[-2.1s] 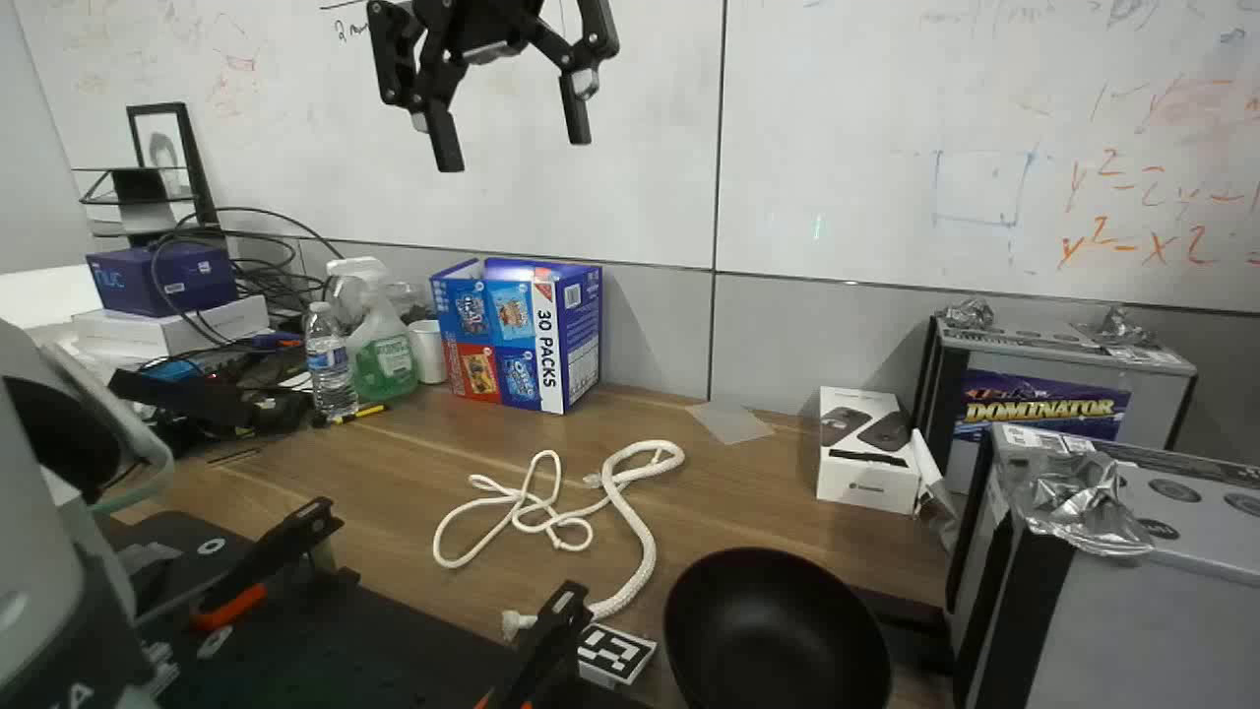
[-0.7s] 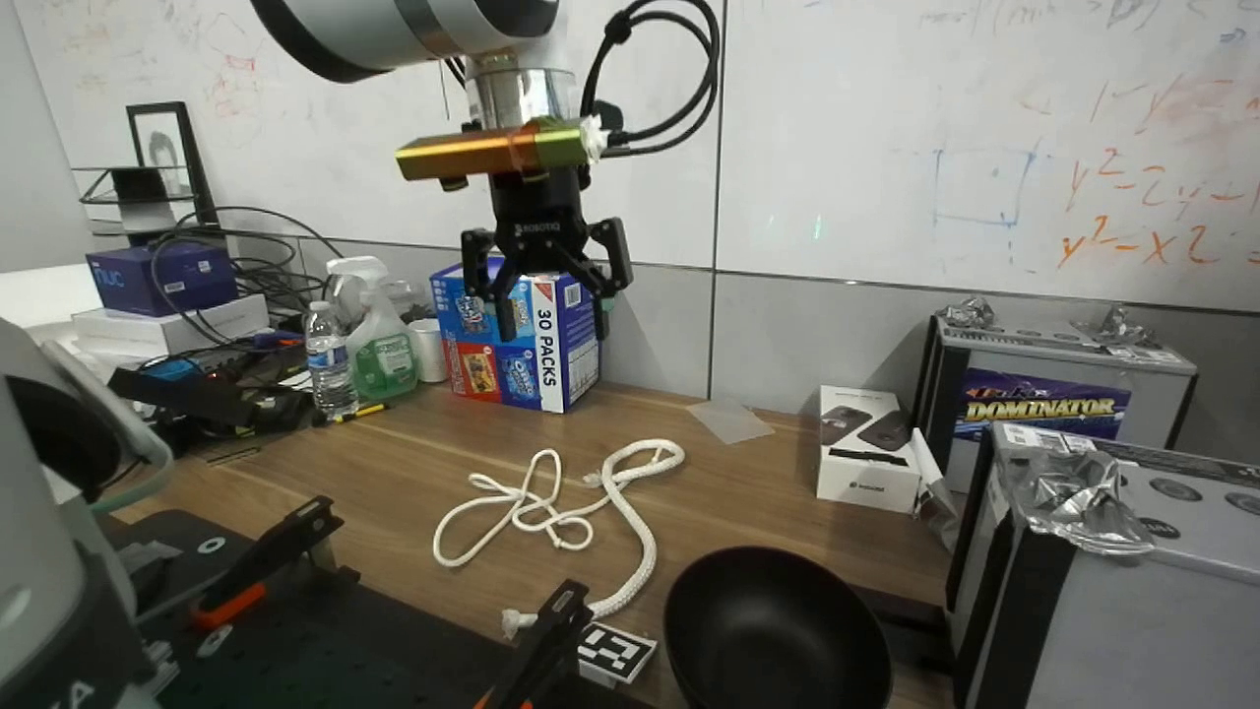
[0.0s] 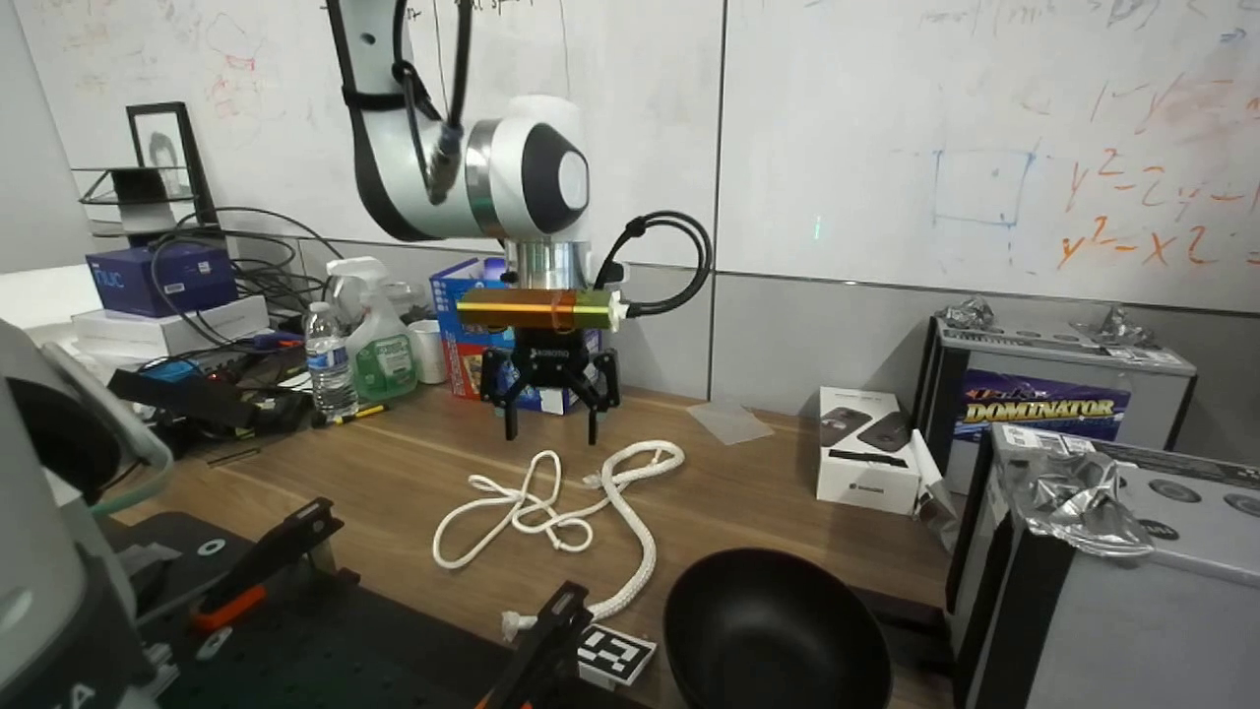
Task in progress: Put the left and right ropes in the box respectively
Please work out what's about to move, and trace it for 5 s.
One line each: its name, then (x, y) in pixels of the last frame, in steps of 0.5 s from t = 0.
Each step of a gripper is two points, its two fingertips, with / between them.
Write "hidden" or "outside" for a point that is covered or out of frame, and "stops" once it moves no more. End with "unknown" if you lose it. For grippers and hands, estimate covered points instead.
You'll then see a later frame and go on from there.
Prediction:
gripper: (591, 436)/(516, 434) (567, 451)/(499, 449) (563, 469)/(496, 467) (567, 483)/(500, 481) (565, 485)/(497, 486) (561, 492)/(493, 493) (554, 501)/(485, 502) (556, 501)/(488, 502) (567, 497)/(499, 503) (563, 496)/(495, 502) (555, 500)/(507, 504)

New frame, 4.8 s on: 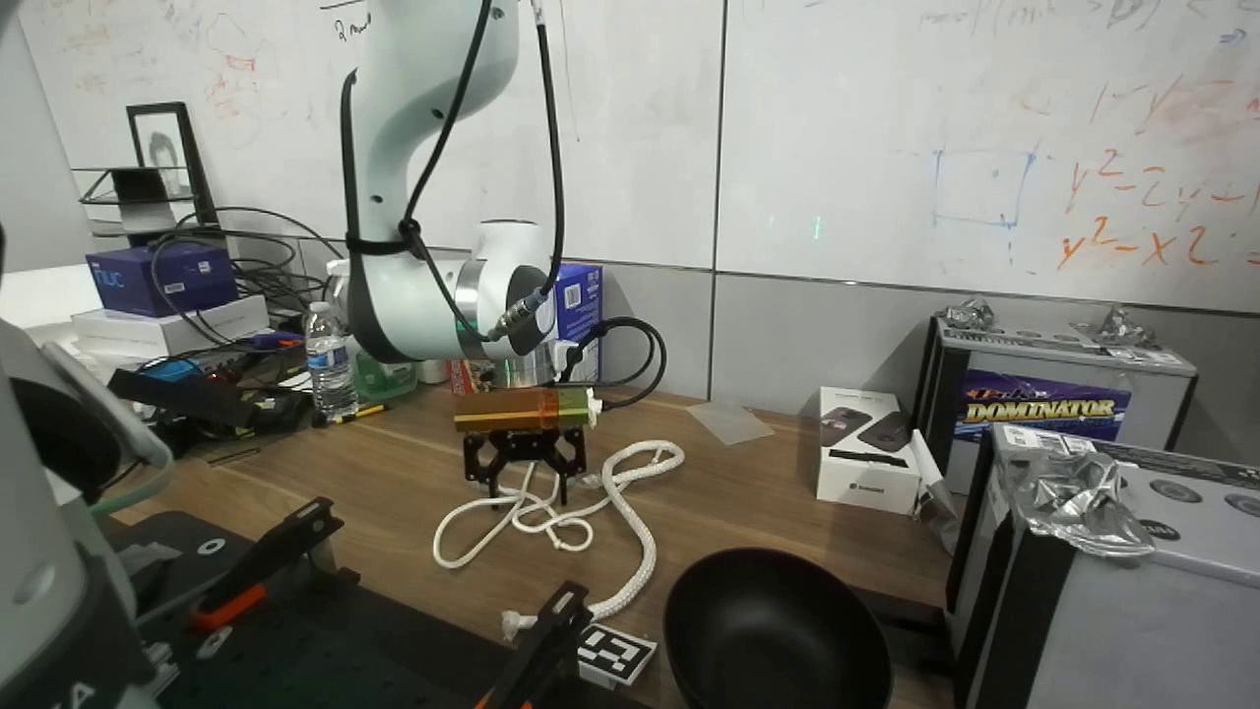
thin white rope: (522, 510) (527, 510) (544, 446) (562, 378) (572, 300) (535, 170) (512, 129) (528, 149) (516, 169) (502, 185) hidden
gripper: (561, 497)/(498, 503) (544, 499)/(518, 502) (540, 488)/(531, 489) (585, 375)/(577, 375) (587, 231)/(578, 231) (542, 103)/(534, 104) (528, 72)/(521, 73) (546, 99)/(539, 100) (531, 118)/(524, 118) (515, 143)/(508, 143) (512, 151)/(505, 151)

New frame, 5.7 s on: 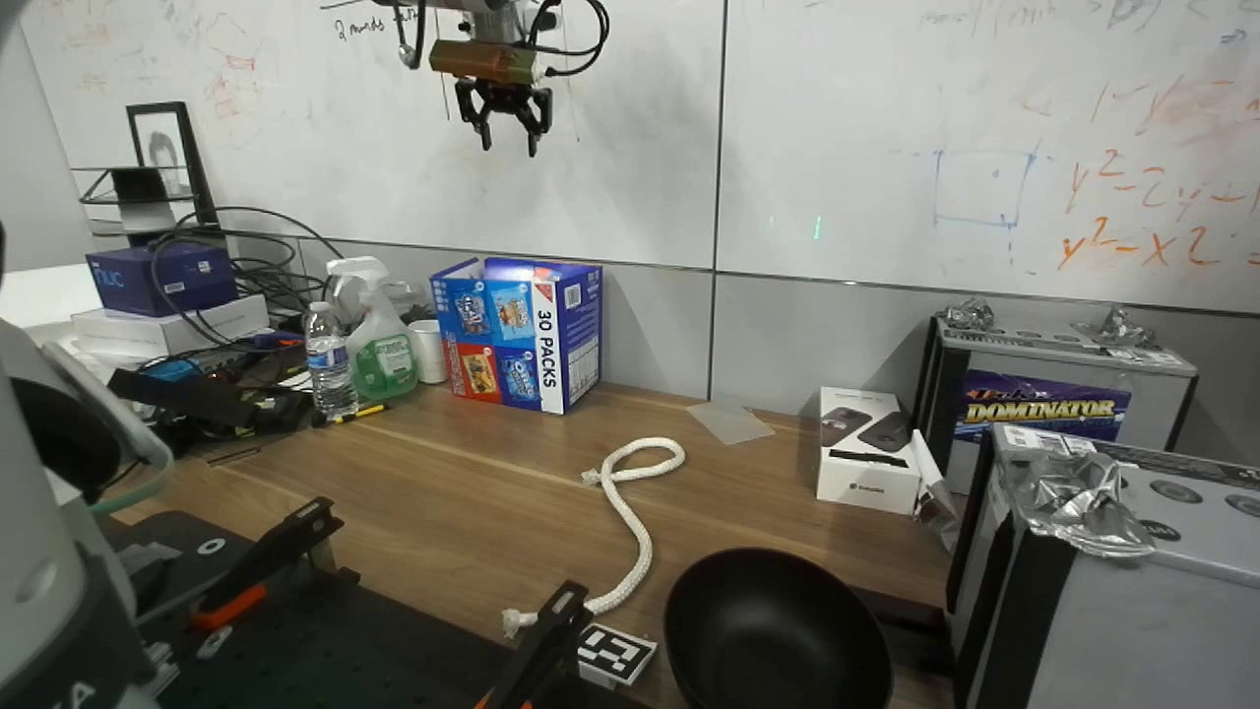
gripper: (532, 155)/(490, 150) (559, 189)/(505, 189) (586, 225)/(526, 226) (632, 303)/(570, 303) (669, 379)/(607, 373) (662, 433)/(602, 423) (645, 462)/(587, 447) (641, 471)/(584, 456) (645, 471)/(588, 458) stops

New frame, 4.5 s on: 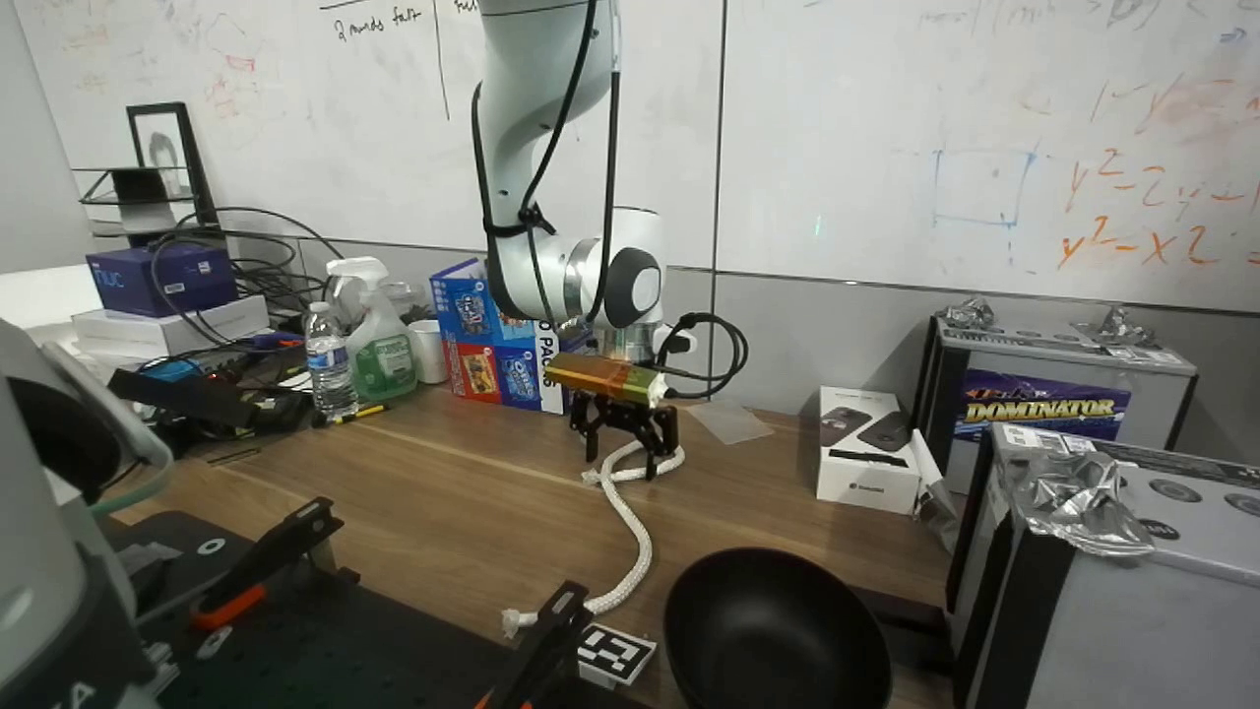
thick white rope: (620, 526) (620, 526) (620, 526) (621, 497) (618, 453) (588, 305) (554, 163) (527, 112) (532, 138) (529, 174) (510, 205)
gripper: (649, 474)/(594, 459) (647, 478)/(593, 462) (637, 482)/(602, 472) (626, 475)/(619, 473) (630, 394)/(623, 392) (606, 254)/(599, 253) (549, 107)/(543, 107) (514, 44)/(508, 44) (523, 94)/(517, 93) (526, 130)/(520, 129) (499, 165)/(493, 163)

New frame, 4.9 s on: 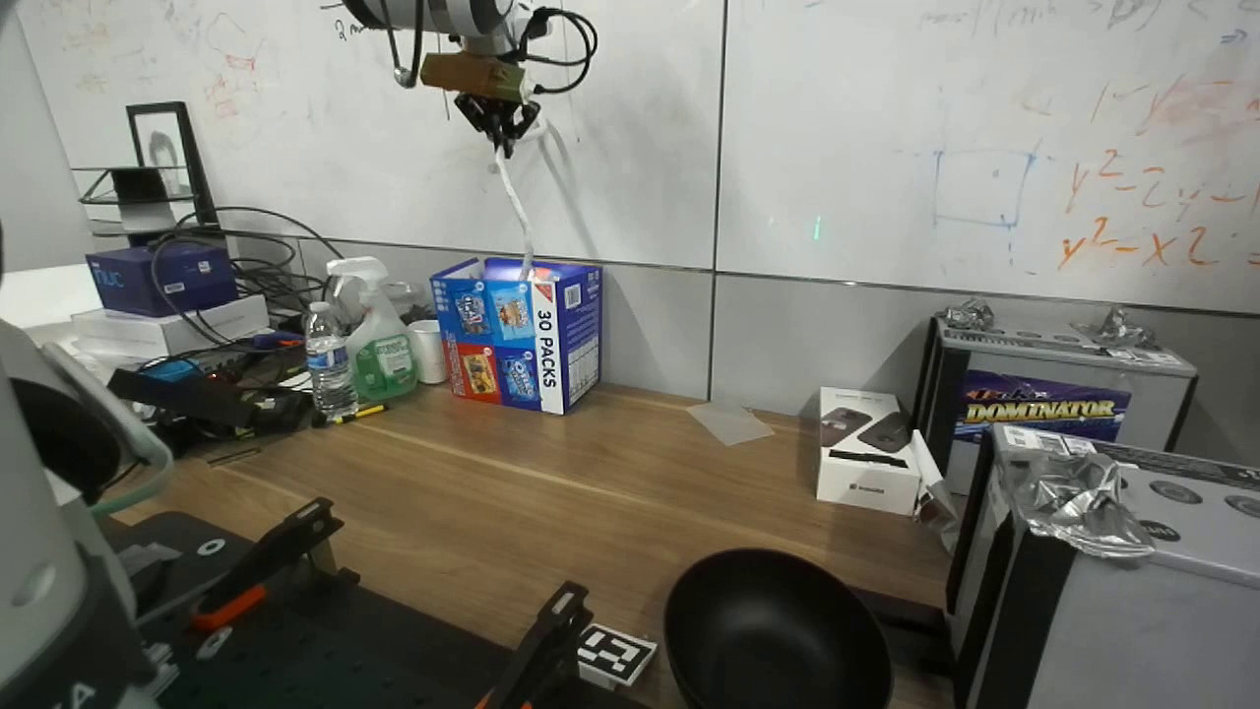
thick white rope: (518, 199) (490, 223) (502, 236) (517, 244) (516, 254) (538, 254) (545, 256) hidden hidden hidden hidden
gripper: (508, 156)/(502, 155) (477, 186)/(471, 184) (494, 204)/(487, 202) (503, 209)/(497, 208) (501, 238)/(495, 237) (522, 235)/(516, 235) (542, 245)/(527, 247) (567, 248)/(525, 250) (585, 209)/(528, 209) (559, 187)/(498, 188) (545, 171)/(479, 174)

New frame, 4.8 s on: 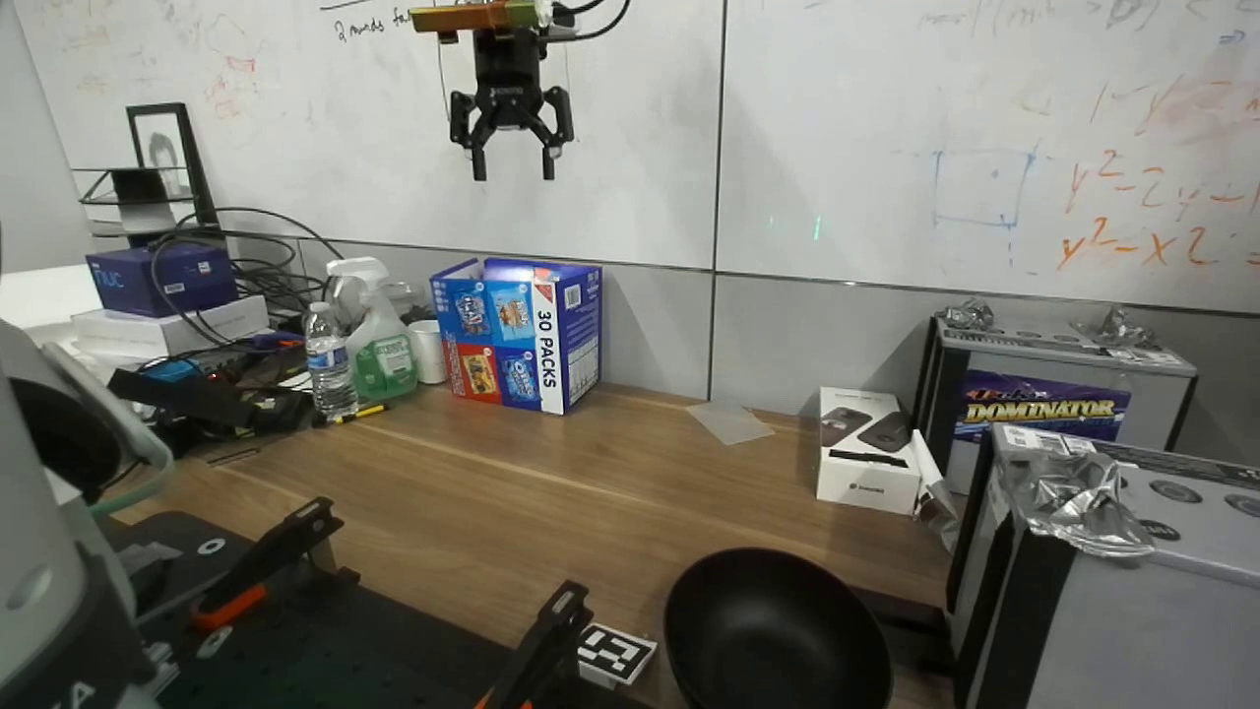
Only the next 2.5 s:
gripper: (549, 178)/(485, 181) (527, 175)/(454, 176) (472, 180)/(388, 171) (413, 104)/(304, 110) (370, 44)/(253, 57) unknown

